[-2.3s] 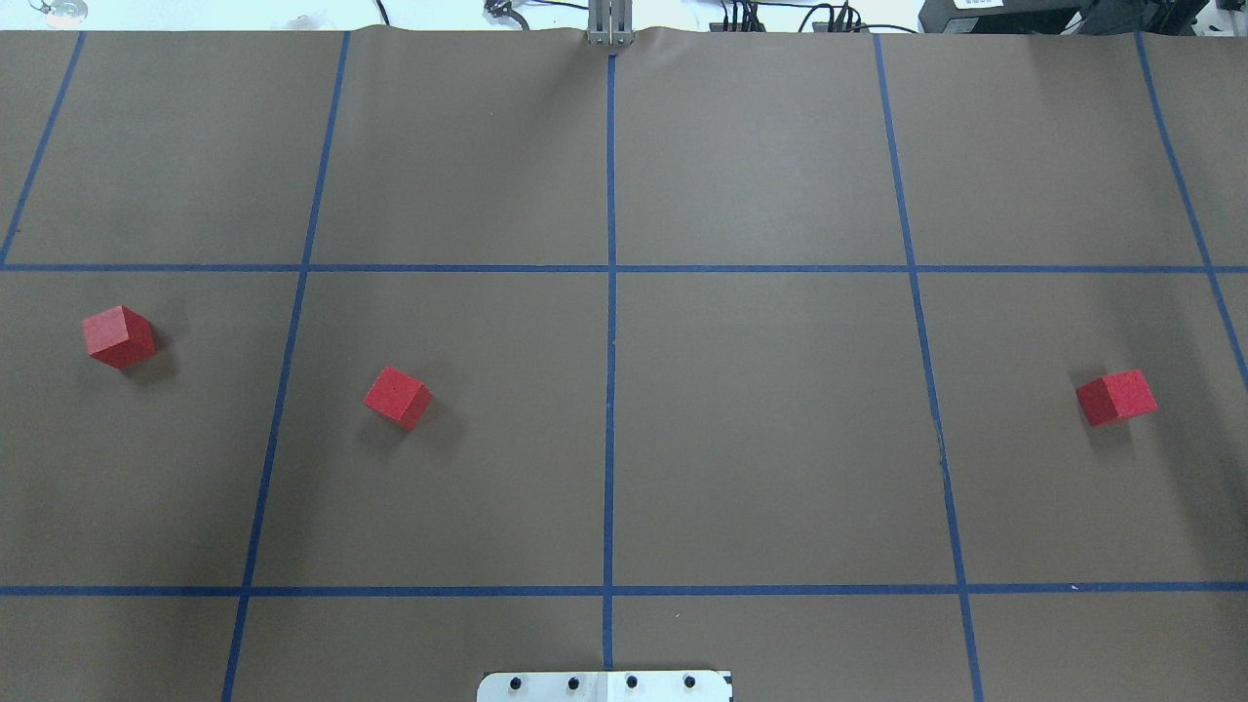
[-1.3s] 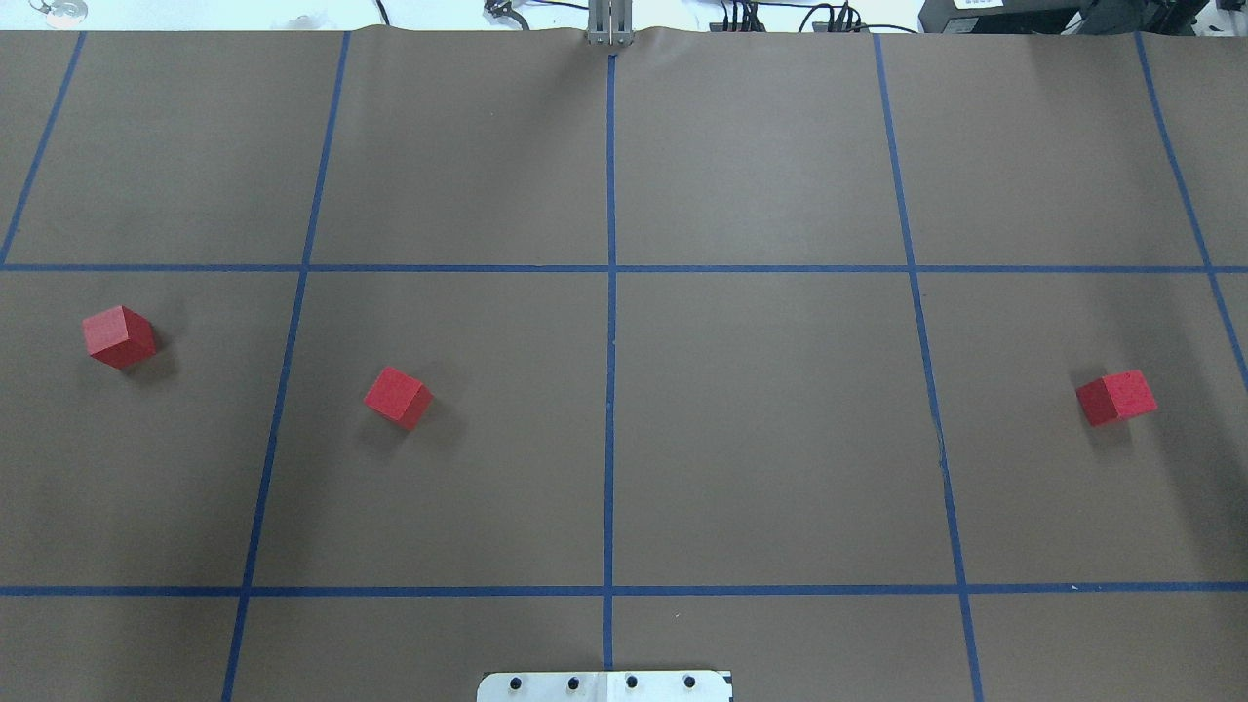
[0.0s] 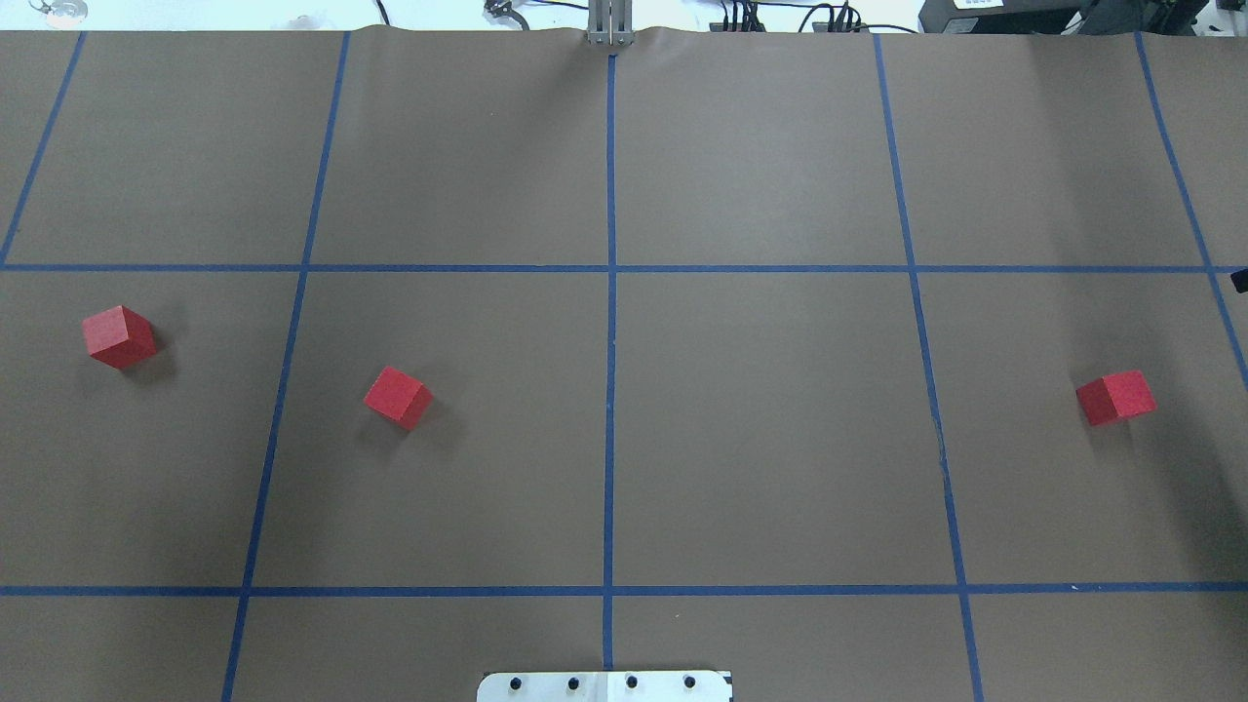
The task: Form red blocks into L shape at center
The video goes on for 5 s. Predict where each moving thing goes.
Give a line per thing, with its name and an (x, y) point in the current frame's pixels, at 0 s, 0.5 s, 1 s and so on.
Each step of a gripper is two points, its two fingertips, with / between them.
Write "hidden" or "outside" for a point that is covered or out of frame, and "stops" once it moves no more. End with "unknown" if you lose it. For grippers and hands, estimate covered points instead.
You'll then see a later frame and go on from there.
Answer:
red cube: (1115, 398) (1115, 398) (1115, 398) (1108, 396) (1101, 394) (1066, 384) (910, 340) (755, 324) (649, 369) (611, 404) (606, 419)
robot's right gripper: (1242, 283)/outside (1141, 341)/(1204, 328) (1113, 389)/(1180, 377) (1103, 406)/(1171, 394) (1102, 407)/(1145, 398) (1043, 358)/(1081, 350) (920, 290)/(963, 285) (727, 324)/(772, 325) (617, 368)/(661, 372) (591, 411)/(633, 413) (587, 424)/(629, 426)

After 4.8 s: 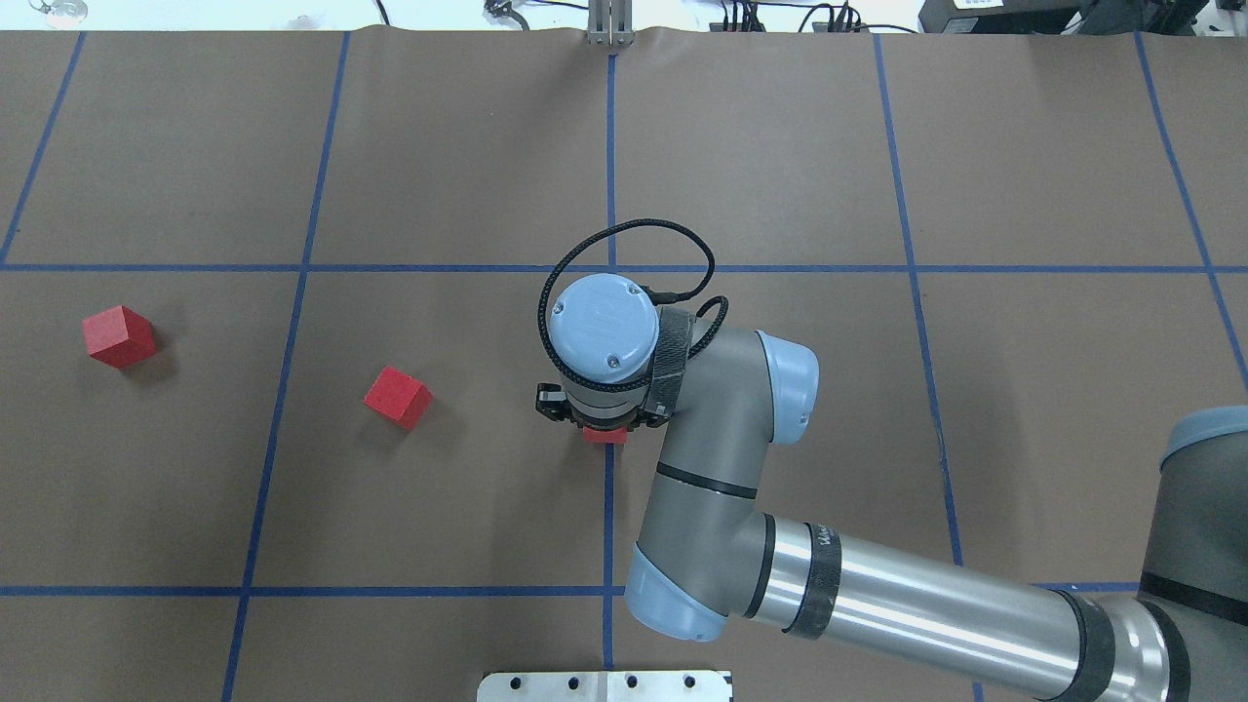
robot's left gripper: outside outside outside outside outside (49, 187)/(105, 226) (261, 286)/(320, 315) (326, 346)/(389, 374) (363, 377)/(428, 403) (372, 383)/(433, 408) (390, 396)/(427, 412)
robot's right gripper: (587, 422)/(630, 425) (587, 425)/(630, 427) (573, 422)/(642, 425) (605, 341)/(684, 351) (794, 197)/(877, 202) (1057, 131)/(1136, 121) (1226, 170)/outside outside stops

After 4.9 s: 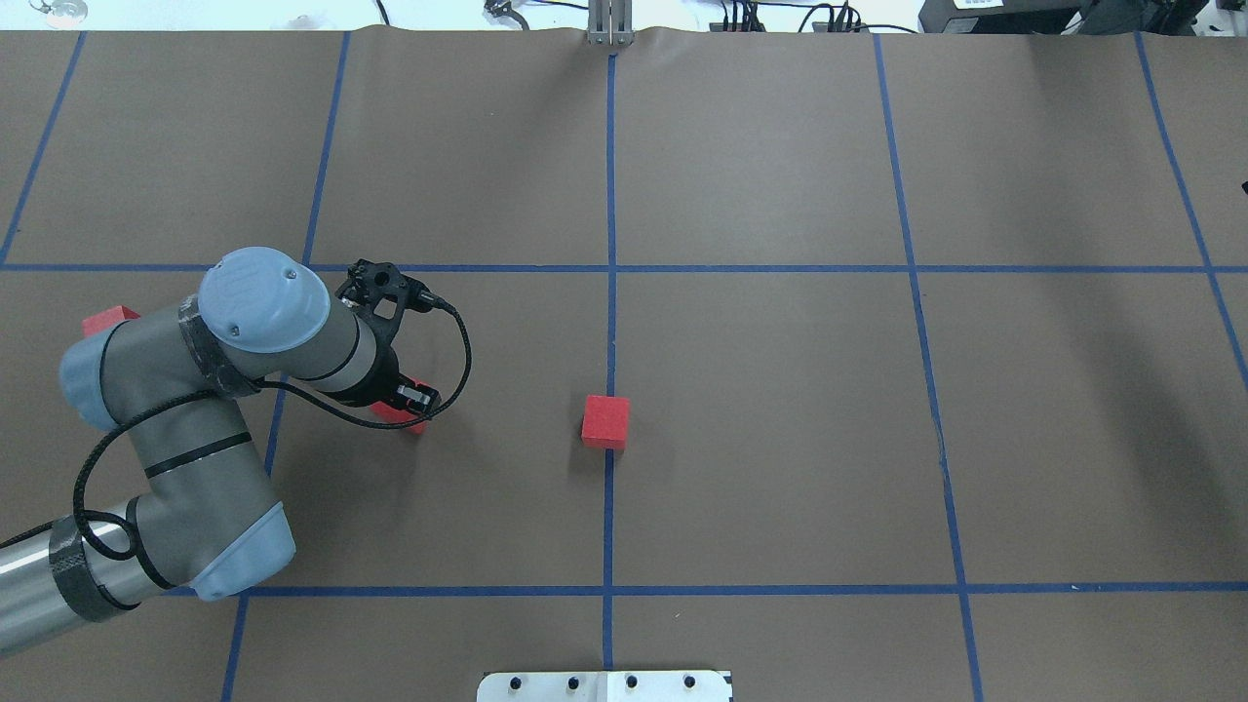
red cube: (404, 404) (473, 379) (543, 353) (609, 333) (625, 351) (622, 363) (617, 369) (612, 374) stops
robot's left gripper: (388, 395)/(428, 412) (414, 394)/(451, 409) (502, 354)/(544, 364) (598, 324)/(642, 329) (610, 346)/(653, 352) (604, 357)/(646, 363) (597, 366)/(638, 369) (595, 369)/(636, 371) (593, 370)/(635, 373) stops

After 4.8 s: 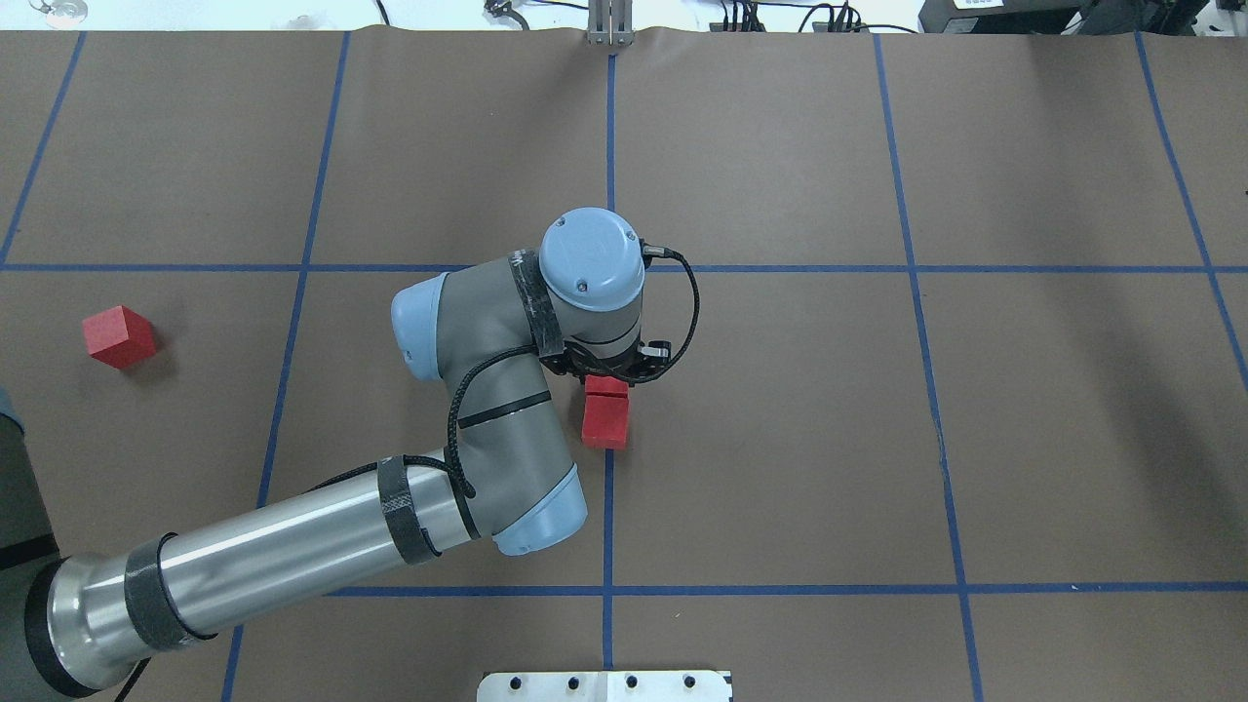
robot's left gripper: (590, 378)/(631, 380) (593, 381)/(634, 384) (593, 384)/(634, 386) (583, 382)/(642, 387) (577, 373)/(651, 381) (437, 345)/(511, 369) (187, 287)/(244, 332) (78, 274)/(112, 330) (79, 284)/(105, 340) (86, 290)/(115, 342) (97, 296)/(123, 349)

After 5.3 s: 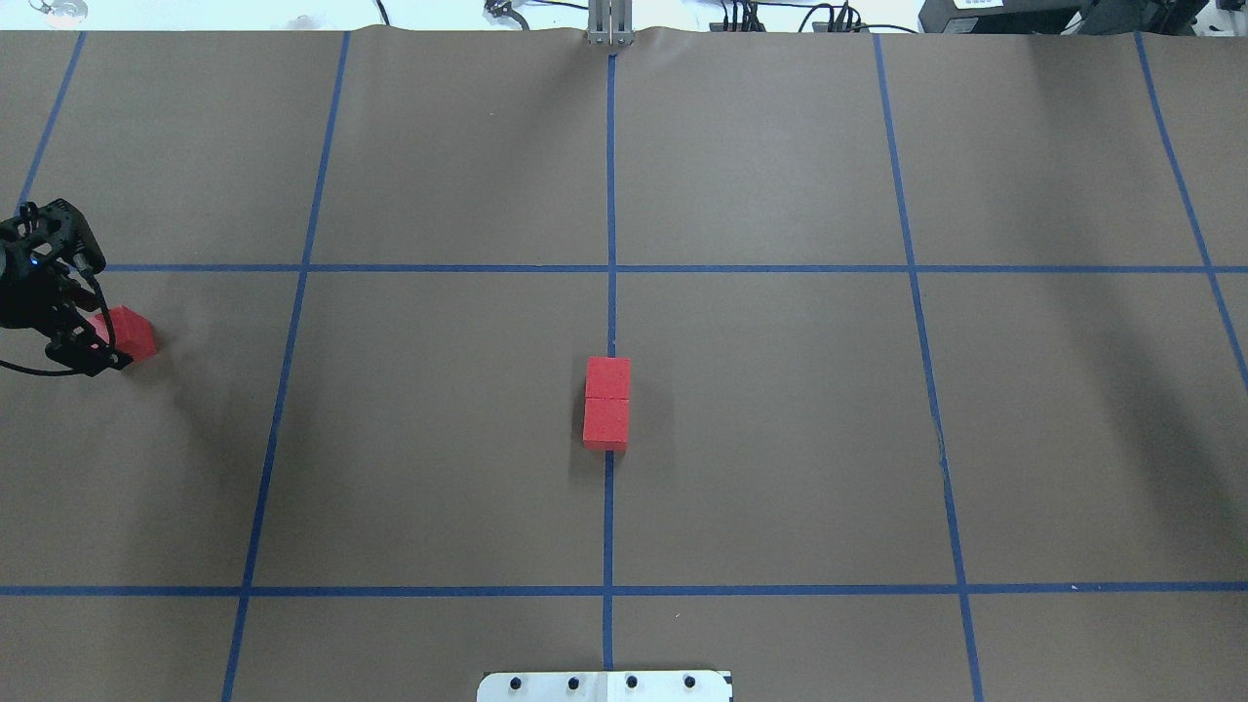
red cube: (119, 335) (121, 338) (122, 342) (131, 344) (181, 309) (270, 227) (314, 202) (361, 196) (411, 226) (469, 289) (534, 343)
robot's left gripper: (103, 311)/(128, 364) (98, 328)/(120, 379) (105, 341)/(123, 385) (118, 344)/(133, 379) (177, 302)/(192, 333) (263, 222)/(277, 259) (294, 182)/(310, 224) (364, 190)/(375, 233) (418, 233)/(424, 278) (467, 285)/(462, 330) (531, 329)/(518, 372)

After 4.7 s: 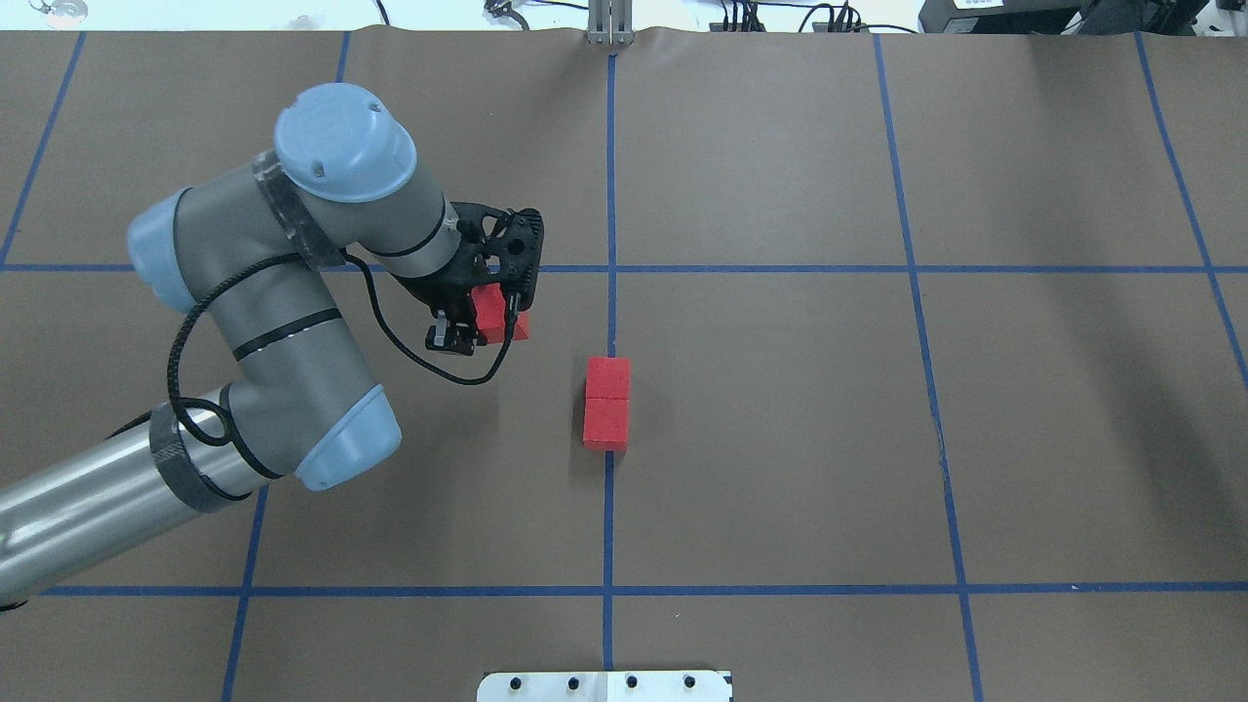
red cube: (501, 312) (552, 359) (559, 378) (563, 391) stops
robot's left gripper: (489, 297)/(480, 342) (543, 343)/(529, 385) (548, 358)/(535, 399) (552, 372)/(539, 413) (552, 375)/(539, 416) (555, 374)/(543, 414) (558, 372)/(545, 412) (558, 371)/(545, 411) (559, 359)/(542, 418) (559, 346)/(542, 412) (525, 267)/(517, 336)

